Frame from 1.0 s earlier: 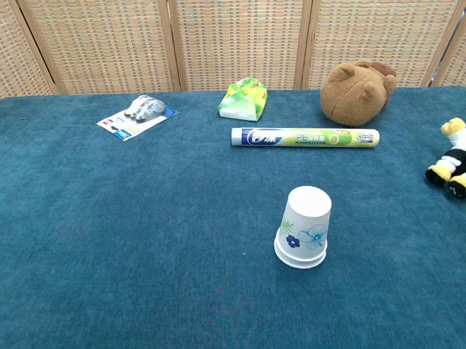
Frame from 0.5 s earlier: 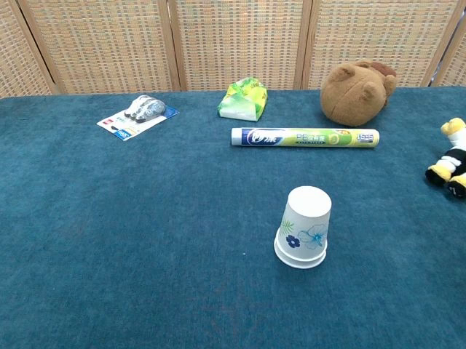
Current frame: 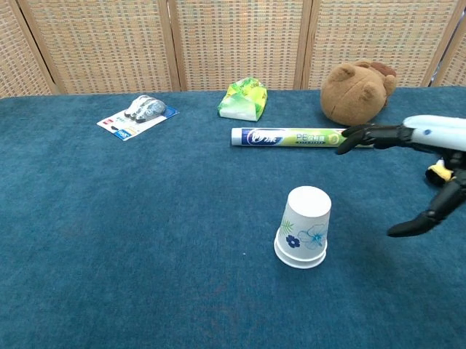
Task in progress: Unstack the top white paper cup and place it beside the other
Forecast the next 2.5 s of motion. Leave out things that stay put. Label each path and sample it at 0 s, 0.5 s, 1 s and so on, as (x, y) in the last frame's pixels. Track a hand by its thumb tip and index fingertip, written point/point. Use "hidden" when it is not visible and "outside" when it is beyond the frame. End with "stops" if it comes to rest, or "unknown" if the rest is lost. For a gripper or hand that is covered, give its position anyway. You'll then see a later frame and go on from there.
white paper cup with blue flowers: (304, 224) (305, 224) (304, 211) (301, 170) (358, 162) (385, 206)
black and white robot hand: (389, 233)/(338, 152) (328, 235)/(299, 183) (317, 215)/(301, 176) (317, 172)/(303, 129) (375, 165)/(360, 123) (403, 208)/(387, 169)

